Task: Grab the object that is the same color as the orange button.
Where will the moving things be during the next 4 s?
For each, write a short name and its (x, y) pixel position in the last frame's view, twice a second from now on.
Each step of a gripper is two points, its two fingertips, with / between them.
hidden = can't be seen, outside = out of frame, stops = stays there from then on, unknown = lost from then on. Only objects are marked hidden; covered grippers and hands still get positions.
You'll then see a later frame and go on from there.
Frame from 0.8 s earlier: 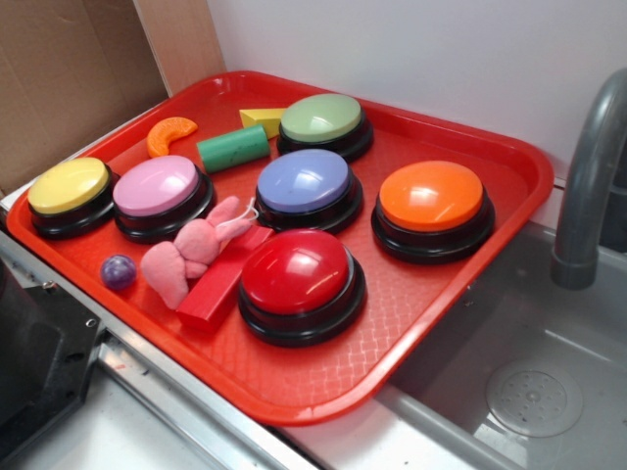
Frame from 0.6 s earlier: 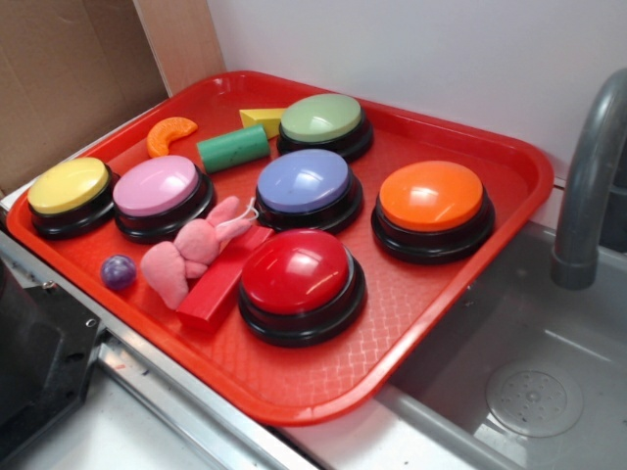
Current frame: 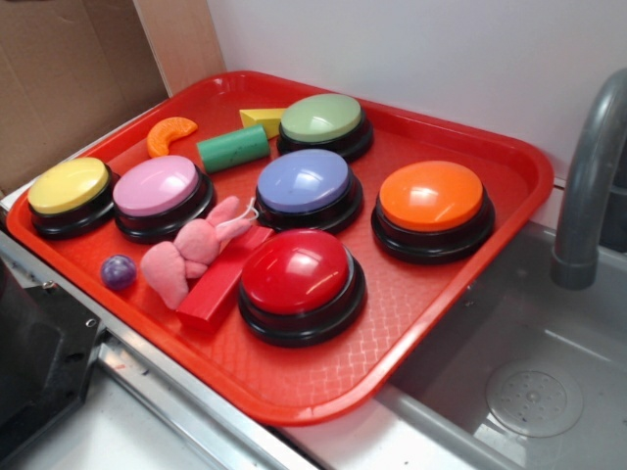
orange toy fruit slice: (168, 134) (168, 134) (168, 134) (168, 134) (168, 134) (167, 134) (158, 135) (153, 113) (150, 100)
robot's right gripper: outside (31, 25)/(107, 14) (67, 62)/(138, 45) (93, 98)/(159, 80) (112, 129)/(172, 108) (129, 154)/(185, 135) (141, 152)/(173, 142) (144, 150)/(174, 141) (127, 83)/(161, 77)

